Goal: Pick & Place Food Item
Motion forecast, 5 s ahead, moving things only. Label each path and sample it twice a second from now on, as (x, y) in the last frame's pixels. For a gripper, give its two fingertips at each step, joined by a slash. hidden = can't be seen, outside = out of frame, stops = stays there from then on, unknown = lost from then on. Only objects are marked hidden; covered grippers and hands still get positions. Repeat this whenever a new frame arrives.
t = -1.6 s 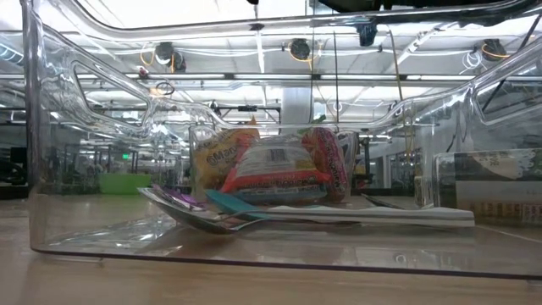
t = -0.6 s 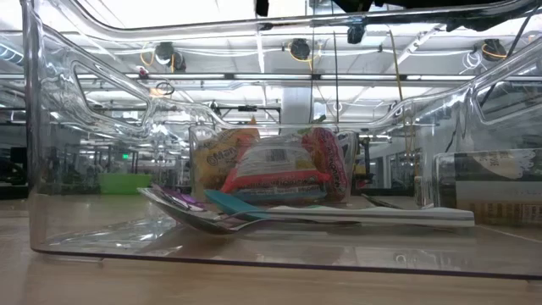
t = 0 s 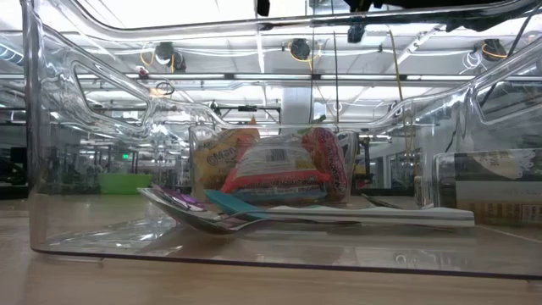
rose-gold metal spoon: (336, 27) (349, 23) (362, 19) (372, 29) (381, 24) hidden hidden (307, 134) (321, 169) (335, 204) (339, 205)
robot's right gripper: outside outside outside outside outside outside (310, 6)/(310, 10) (335, 127)/(335, 129) (327, 176)/(328, 177) (314, 123)/(318, 137) outside

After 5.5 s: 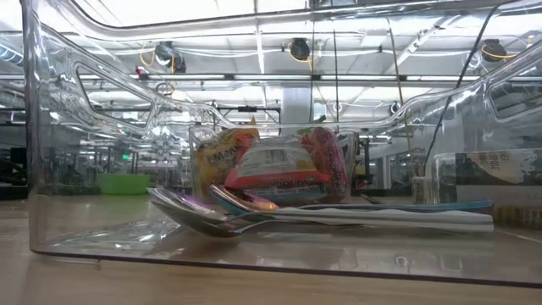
spice bottle with white cap: (436, 191) (436, 191) (436, 191) (436, 191) (436, 191) (436, 191) (436, 191) (436, 191) (436, 191) (436, 191) (426, 183)
robot's right gripper: outside outside outside/(366, 2) (457, 20)/(449, 54) (498, 81)/(487, 101) (481, 116)/(471, 126) (451, 145)/(444, 150) (454, 175)/(454, 176) (443, 186)/(452, 187) (450, 197)/(458, 196) (424, 193)/(430, 194)

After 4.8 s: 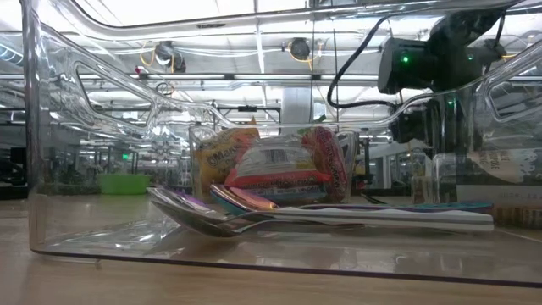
spice bottle with white cap: (436, 191) (410, 172) (379, 108) (349, 56) (346, 44) (350, 41) (358, 46) (360, 48) (356, 47) (355, 44) (357, 40)
robot's left gripper: outside outside outside (298, 5)/outside (302, 25)/(309, 6) (298, 35)/outside (322, 50)/(336, 5) (327, 47)/(340, 2) (325, 52)/(338, 13) (326, 47)/(336, 19) (328, 43)/(337, 14)
robot's right gripper: (443, 197)/(450, 196) (394, 176)/(402, 183) (348, 85)/(355, 102) (329, 33)/(333, 48) (328, 32)/(331, 47) (333, 28)/(335, 43) (343, 41)/(345, 53) (338, 37)/(339, 49) (337, 30)/(337, 43) (336, 35)/(336, 48) (331, 23)/(332, 45)

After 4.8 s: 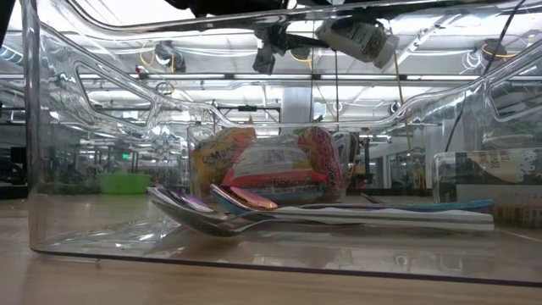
robot's left gripper: (328, 43)/(337, 14) (328, 42)/(337, 13) (334, 16)/outside outside outside outside outside outside outside outside outside
robot's right gripper: (333, 26)/(333, 46) (338, 11)/(337, 34) outside/(356, 1) outside outside outside outside outside outside outside outside

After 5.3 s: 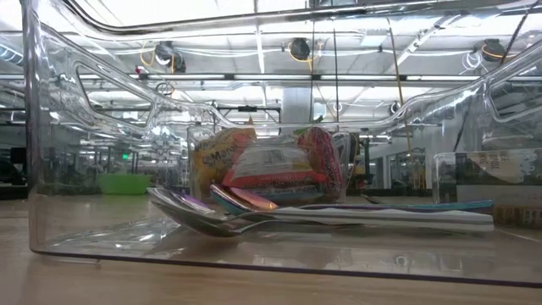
spice bottle with white cap: hidden (270, 62) (276, 101) (295, 115) (298, 133) hidden hidden hidden hidden hidden hidden
robot's right gripper: outside (274, 44)/(278, 56) (276, 94)/(281, 101) (297, 125)/(300, 128) (296, 129)/(296, 131) (307, 146)/(307, 148) (316, 148)/(315, 150) (321, 153)/(319, 155) (315, 160)/(314, 161) stops

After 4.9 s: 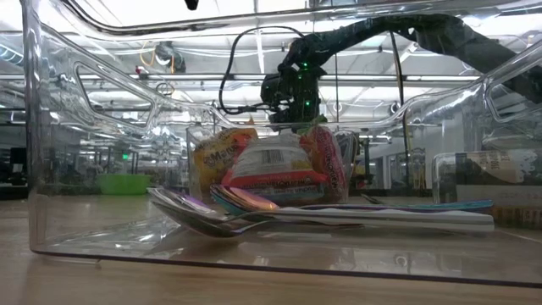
robot's left gripper: outside outside outside outside outside (194, 19)/outside (265, 4)/outside outside outside outside outside
robot's right gripper: (316, 161)/(314, 161) (309, 152)/(306, 152) (292, 110)/(294, 111) (256, 25)/(264, 38) outside/(222, 10) outside outside (514, 4)/(481, 23) (537, 79)/(498, 97) (509, 92)/(474, 106) (521, 114)/(478, 125)

